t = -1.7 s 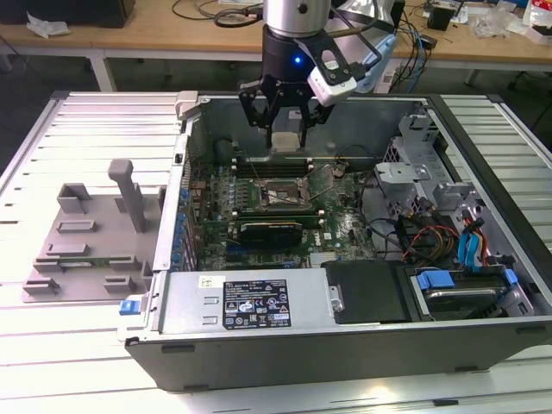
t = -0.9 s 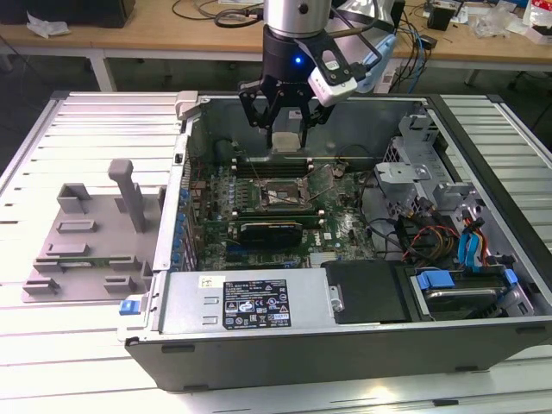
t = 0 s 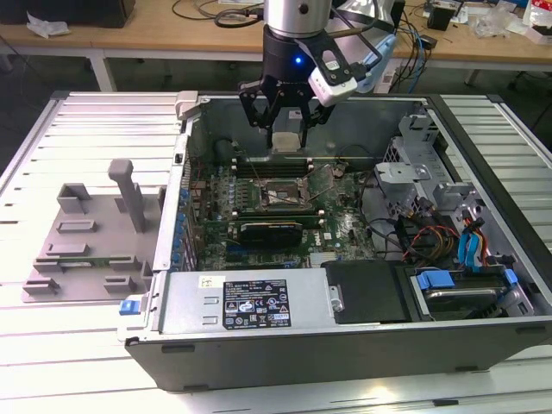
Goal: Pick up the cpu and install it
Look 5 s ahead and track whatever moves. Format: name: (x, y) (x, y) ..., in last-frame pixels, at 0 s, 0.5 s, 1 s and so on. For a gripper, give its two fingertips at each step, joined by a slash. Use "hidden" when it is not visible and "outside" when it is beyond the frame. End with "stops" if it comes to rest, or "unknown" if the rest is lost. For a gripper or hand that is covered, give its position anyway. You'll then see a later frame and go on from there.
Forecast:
gripper: (300, 146)/(271, 148) (300, 147)/(271, 147) (300, 149)/(271, 146) (300, 150)/(272, 145) (299, 151)/(272, 144) (299, 152)/(273, 144) (298, 153)/(273, 143) (297, 155)/(274, 143) stops

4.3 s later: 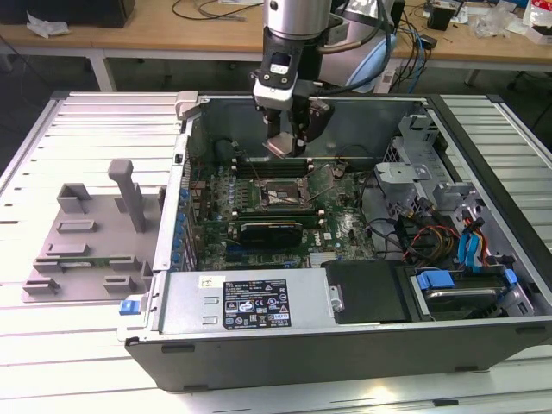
silver square CPU chip: (282, 146) (282, 146) (282, 146) (282, 146) (282, 147) (282, 147) (282, 148) (283, 151) (283, 153) (284, 155) (284, 157)
gripper: (295, 156)/(275, 142) (294, 157)/(276, 142) (292, 158)/(278, 141) (290, 159)/(279, 141) (289, 159)/(281, 141) (288, 160)/(281, 141) (287, 160)/(281, 142) (290, 161)/(285, 143) (289, 165)/(285, 147) (289, 168)/(285, 150) (289, 171)/(285, 152)

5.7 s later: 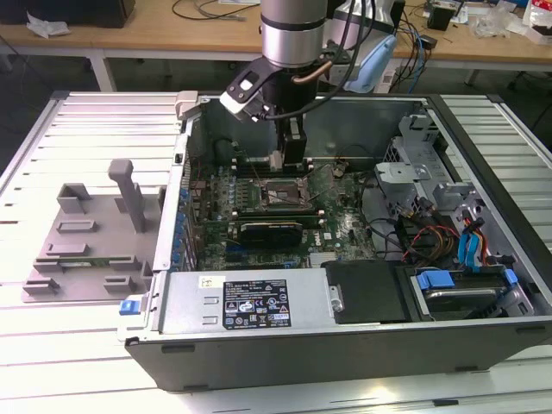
silver square CPU chip: (284, 161) (284, 163) (284, 165) (284, 166) (284, 169) (283, 172) (283, 176) (283, 177) (283, 181) stops
gripper: (288, 174)/(284, 156) (288, 176)/(284, 158) (288, 178)/(284, 160) (288, 180)/(284, 161) (288, 181)/(284, 163) (287, 185)/(283, 167) (287, 189)/(283, 171) (287, 190)/(283, 172) (288, 194)/(283, 177) stops

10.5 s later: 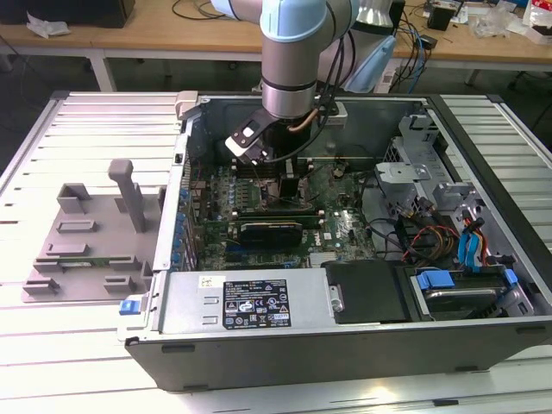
gripper: (285, 204)/(282, 187) (285, 205)/(282, 185) (285, 204)/(282, 184) (285, 204)/(282, 184) (285, 204)/(282, 184) (285, 203)/(282, 186) (285, 203)/(282, 184) (286, 201)/(282, 181) (285, 200)/(282, 183) (284, 194)/(284, 190) (284, 190)/(284, 190)

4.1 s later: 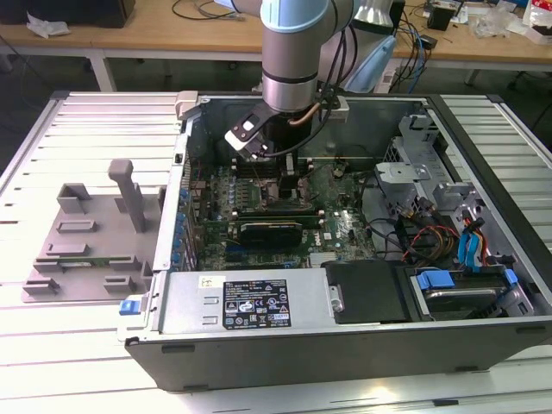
gripper: (285, 198)/(283, 185) (284, 193)/(284, 190) (284, 191)/(284, 190) (284, 193)/(284, 192) (283, 193)/(283, 193) (284, 194)/(283, 193) (284, 193)/(284, 192) (284, 186)/(284, 186) (285, 179)/(285, 178) stops

